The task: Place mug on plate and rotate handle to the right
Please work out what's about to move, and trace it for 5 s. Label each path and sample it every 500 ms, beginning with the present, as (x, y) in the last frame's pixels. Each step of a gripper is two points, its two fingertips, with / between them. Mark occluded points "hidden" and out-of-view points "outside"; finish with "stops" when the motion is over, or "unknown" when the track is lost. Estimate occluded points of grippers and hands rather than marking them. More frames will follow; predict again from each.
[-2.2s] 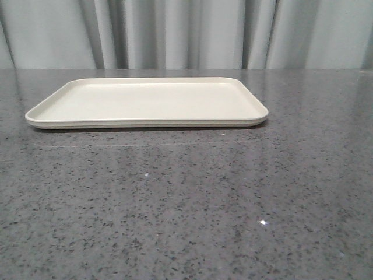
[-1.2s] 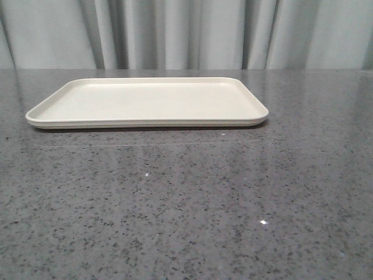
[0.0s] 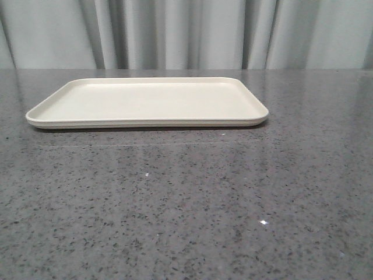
white smiley mug with black handle: hidden hidden hidden hidden hidden hidden hidden (130, 36) (134, 43) (145, 64) (144, 65)
left gripper: outside outside outside outside outside outside outside (111, 23)/(103, 24) (115, 32)/(107, 33) (126, 54)/(117, 55) (126, 55)/(117, 56)

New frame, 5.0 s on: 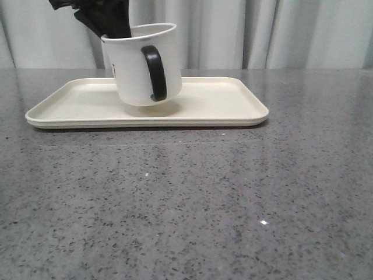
white smiley mug with black handle: (144, 65) (145, 71) (147, 76) (152, 77) (153, 80) stops
left gripper: (126, 55)/(117, 56) (128, 61)/(119, 62) (130, 66)/(121, 66) (135, 64)/(124, 65) (142, 64)/(121, 63) outside outside outside outside outside outside

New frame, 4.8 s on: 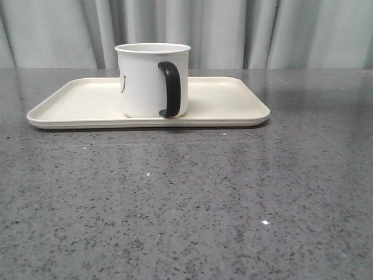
white smiley mug with black handle: (153, 80) (153, 80) (153, 80) (153, 80) (153, 80) (153, 80) (153, 80) (154, 80) (159, 78) (159, 53) (162, 38)
right gripper: outside outside outside (173, 11)/(194, 15) (172, 32)/(193, 34) (171, 42)/(192, 45) (170, 50)/(191, 53) (171, 66)/(189, 71) (178, 66)/(185, 68) (177, 40)/(183, 41) (175, 23)/(181, 24)

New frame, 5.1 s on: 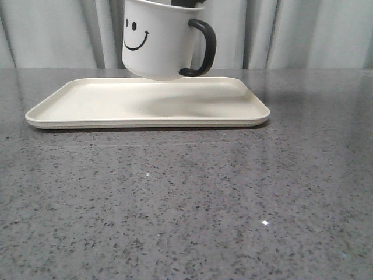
white smiley mug with black handle: (164, 38) (156, 43) (174, 69) (173, 78) (169, 78) (164, 79) (159, 79) (159, 79) (156, 82) (155, 83) (154, 83)
right gripper: (174, 23)/(181, 23) (159, 27)/(166, 26) (172, 55)/(178, 53) (170, 64)/(176, 62) (166, 64)/(172, 62) (161, 64)/(167, 62) (157, 65)/(163, 63) (156, 65)/(162, 64) (154, 65)/(164, 62) outside outside

